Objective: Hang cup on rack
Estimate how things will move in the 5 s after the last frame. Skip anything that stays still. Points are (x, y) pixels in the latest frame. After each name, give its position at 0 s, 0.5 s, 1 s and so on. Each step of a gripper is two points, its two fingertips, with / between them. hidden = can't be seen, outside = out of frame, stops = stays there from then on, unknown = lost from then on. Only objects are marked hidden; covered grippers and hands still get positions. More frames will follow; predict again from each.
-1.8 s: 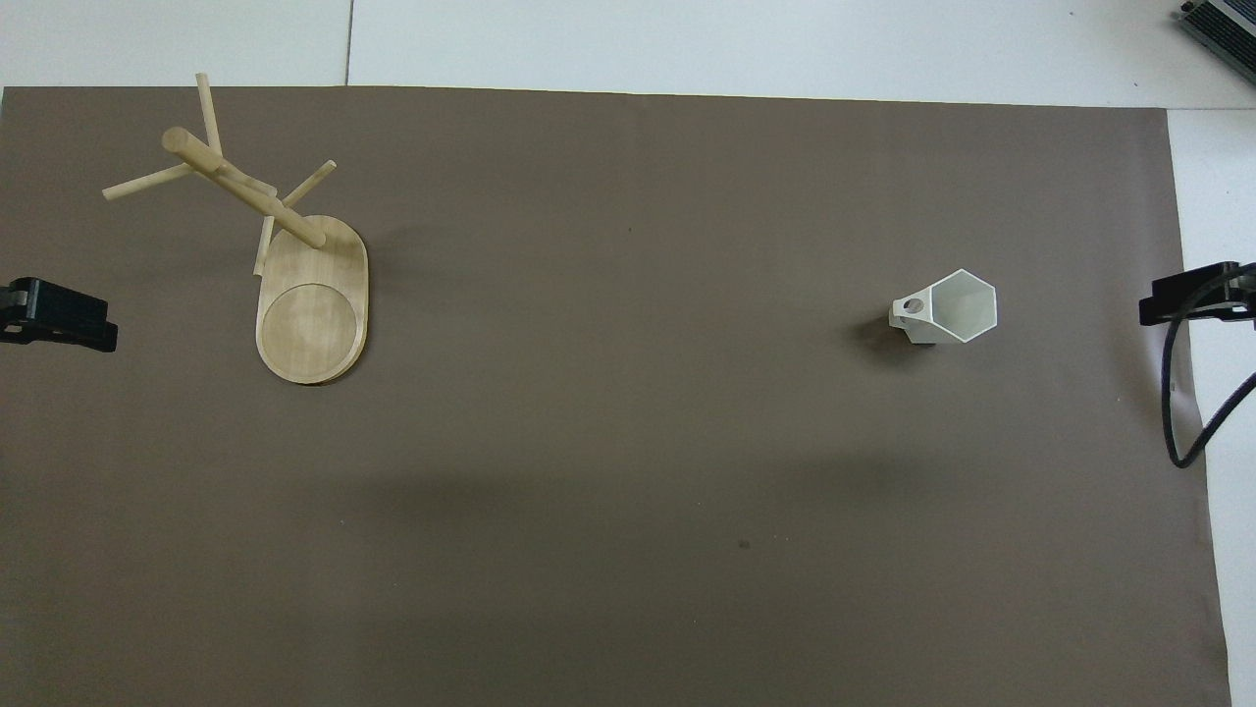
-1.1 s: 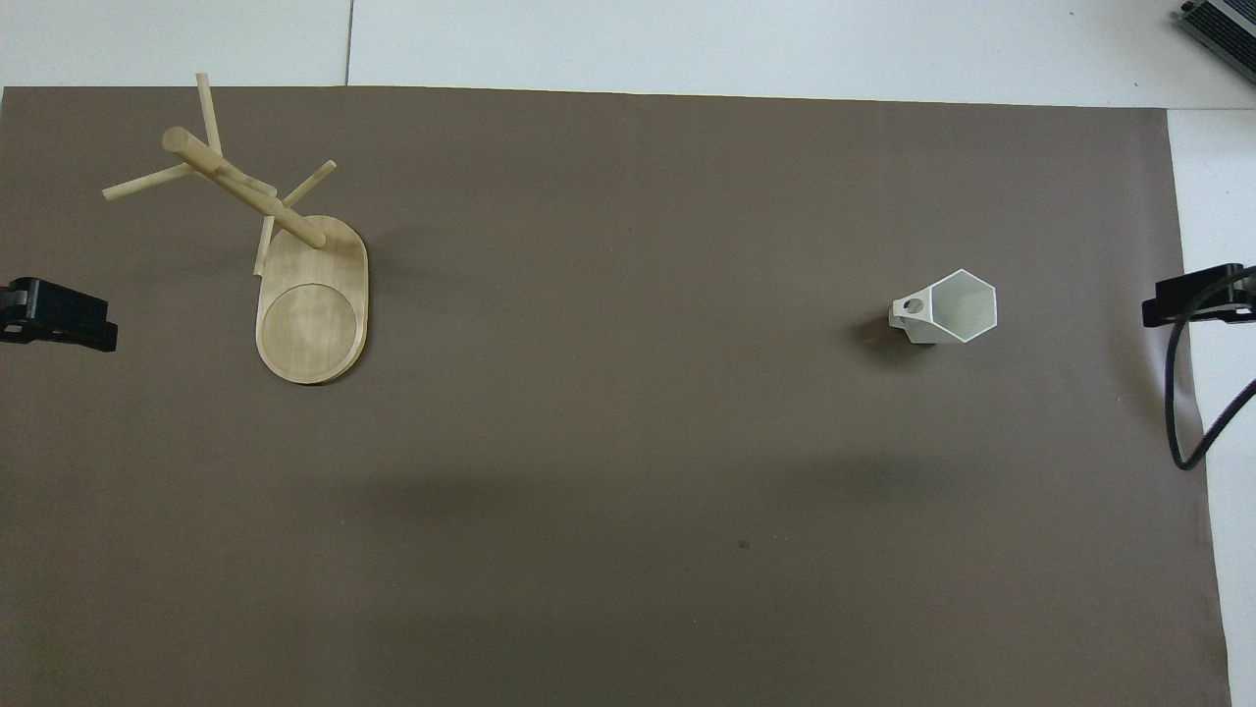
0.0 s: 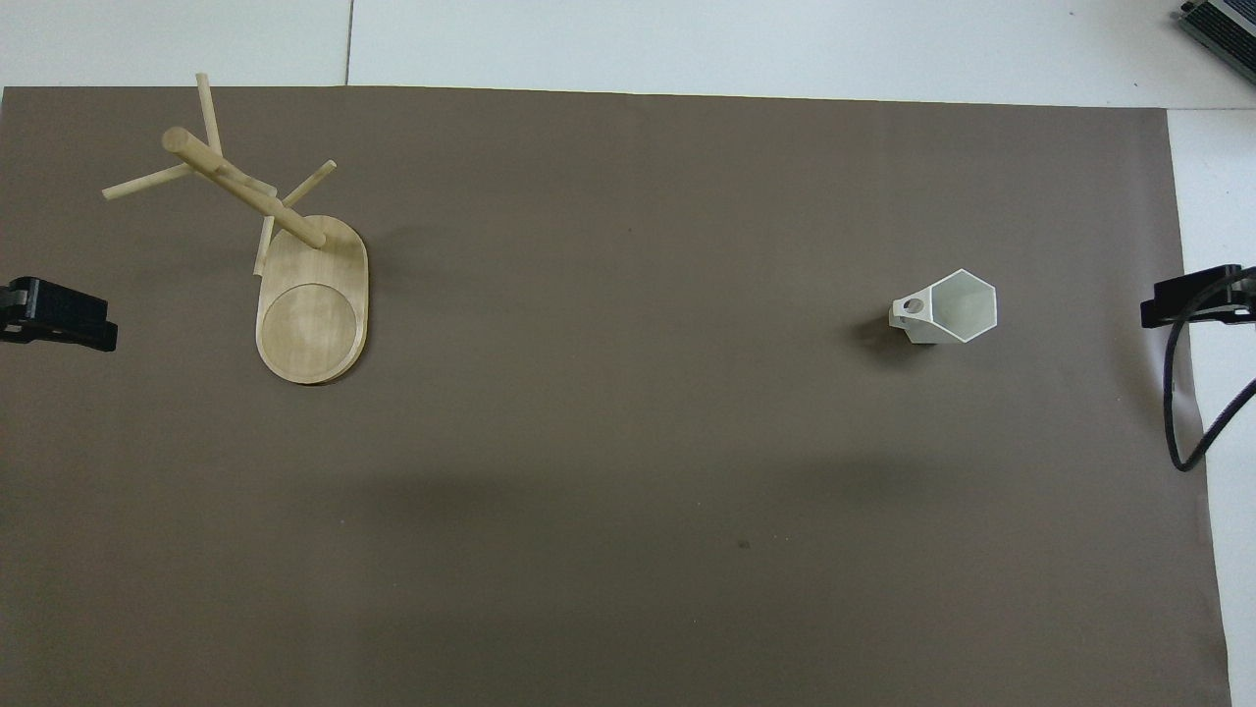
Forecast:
white hexagonal cup: (946, 308) (946, 308) (946, 308) (946, 308) (946, 308) (946, 308) (946, 308) (951, 306) (951, 304) (931, 297) (886, 278)
robot's right gripper: outside/(1152, 315) outside/(1152, 315) (1250, 301)/(1142, 298) (1179, 281)/(1082, 279) (1077, 275)/(997, 275) (1048, 294)/(973, 298) (1028, 297)/(959, 301) (1003, 300)/(970, 301) (981, 298)/(977, 298) (969, 294)/(965, 294) (927, 276)/(924, 275)

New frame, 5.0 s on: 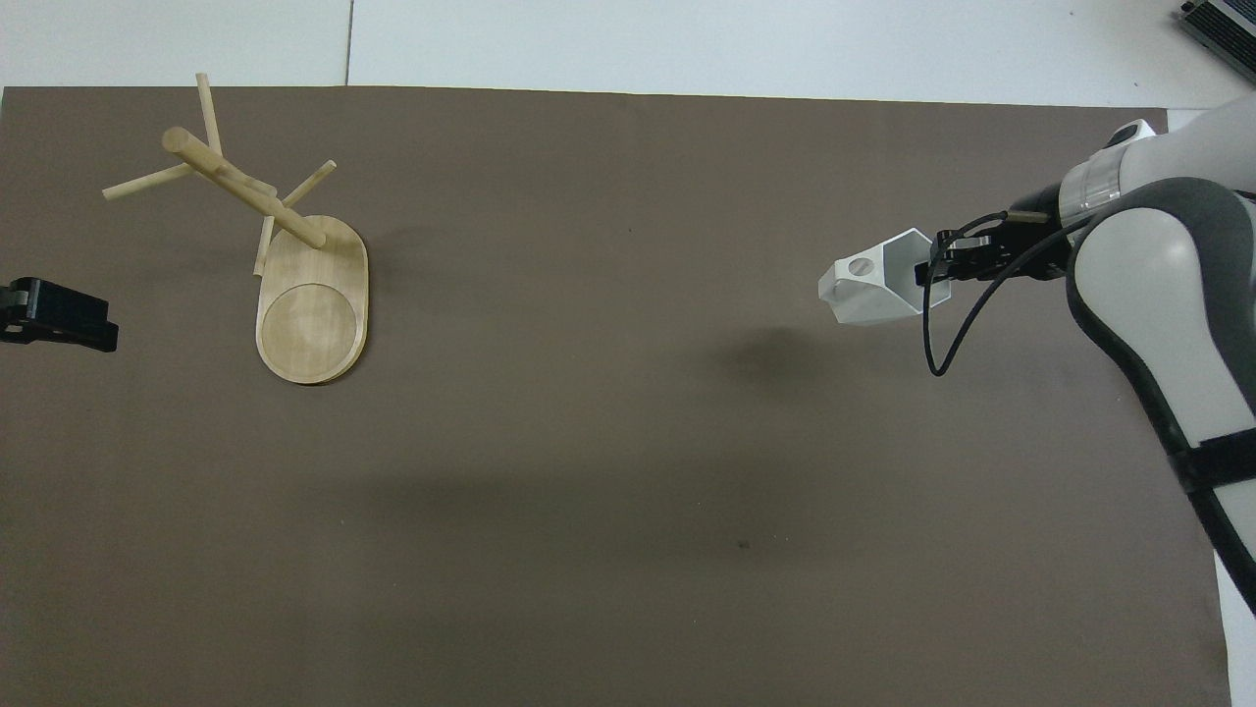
white hexagonal cup: (883, 277) (751, 282) (612, 287) (515, 298) (477, 316) (458, 332) (444, 335) stops
robot's left gripper: (98, 337)/outside (100, 337)/outside (110, 338)/outside (166, 341)/(57, 373) (245, 277)/(189, 369) (299, 225)/(289, 324) (344, 252)/(336, 344) (356, 290)/(340, 382) (387, 321)/(367, 414) (410, 315)/(398, 406) (404, 308)/(394, 403)
robot's right gripper: (922, 275)/(919, 275) (798, 279)/(795, 278) (659, 292)/(655, 291) (552, 308)/(548, 306) (522, 332)/(518, 330) (514, 339)/(510, 338) (496, 342)/(492, 340) stops

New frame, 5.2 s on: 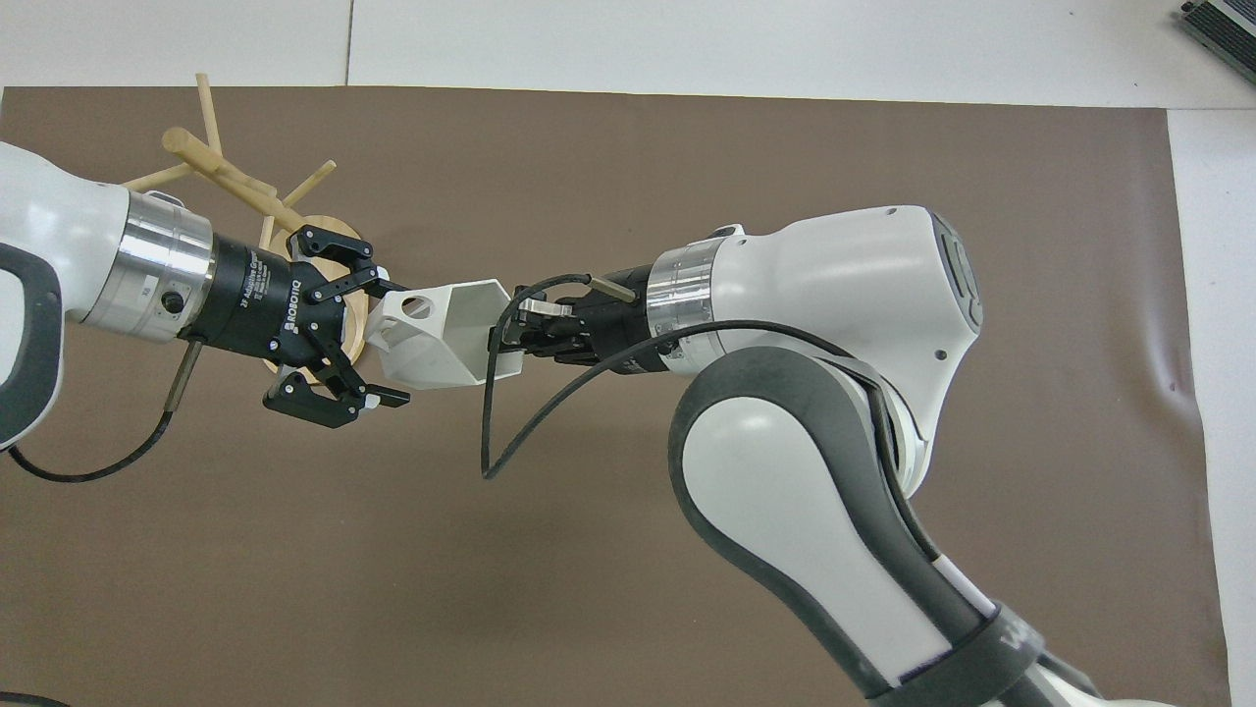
white hexagonal cup: (443, 334) (446, 334) (449, 330) (436, 323) (414, 300) (399, 277) (375, 264) (342, 247) (316, 227) (311, 214) (309, 207)
robot's left gripper: (404, 300)/(399, 394) (417, 301)/(418, 394) (423, 314)/(424, 385) (412, 308)/(415, 379) (390, 295)/(400, 364) (363, 277)/(388, 335) (338, 278)/(375, 322) (299, 266)/(342, 302) (288, 254)/(335, 281) (284, 245)/(333, 267) (288, 241)/(339, 259)
robot's right gripper: (496, 341)/(492, 340) (497, 342)/(493, 340) (501, 338)/(496, 336) (498, 338)/(488, 333) (536, 343)/(468, 311) (569, 325)/(495, 292) (731, 248)/(658, 226) (921, 219)/(841, 219) (1000, 240)/(917, 241) (1067, 253)/(976, 253) (1109, 256)/(1014, 252)

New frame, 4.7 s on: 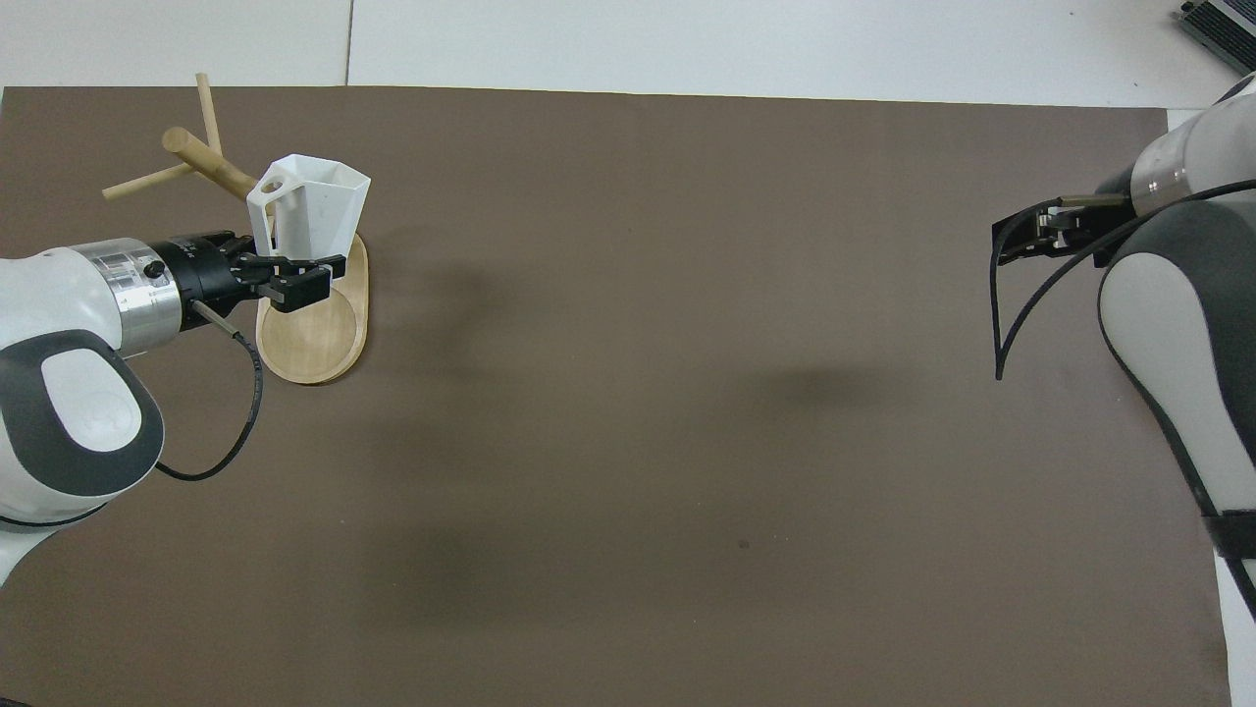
white hexagonal cup: (308, 208) (310, 206) (296, 202) (282, 195) stops
robot's left gripper: (283, 241)/(333, 260) (287, 241)/(337, 256) (279, 238)/(330, 246) (273, 234)/(322, 233) (265, 233)/(314, 228) (261, 231)/(310, 224) (246, 236)/(312, 227) (265, 253)/(329, 252) (227, 254)/(296, 277) (234, 249)/(286, 315) (269, 276)/(273, 366)
robot's right gripper: (1094, 255)/(1000, 253) (1124, 256)/(1029, 250) (1184, 259)/(1084, 249) (1216, 282)/(1109, 270) (1227, 305)/(1118, 293) (1254, 310)/(1143, 296) (1245, 309)/(1139, 296) (1251, 308)/(1145, 299) outside/(1154, 300) (1254, 308)/(1148, 300) (1249, 308)/(1144, 300)

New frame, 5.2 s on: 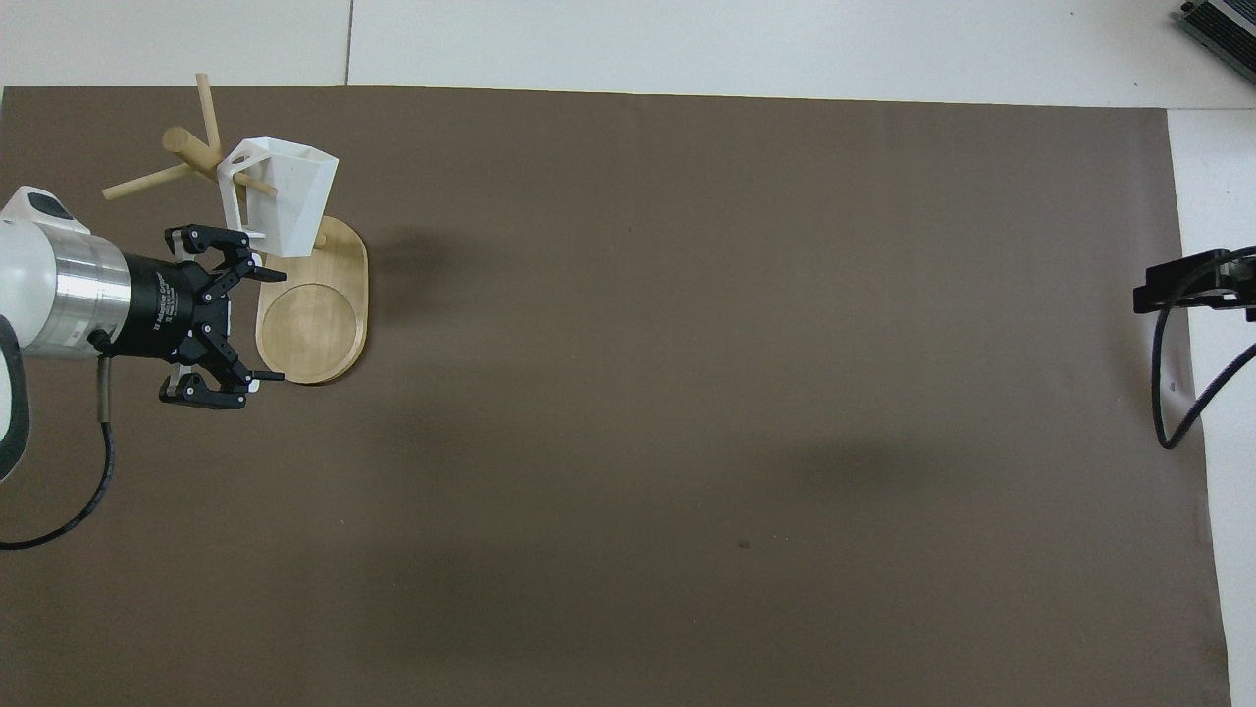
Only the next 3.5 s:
robot's left gripper: (274, 290)/(256, 381) (270, 330)/(191, 386) (229, 349)/(131, 365) (118, 339)/(5, 342) (89, 338)/outside (91, 378)/outside (90, 379)/outside (89, 338)/outside

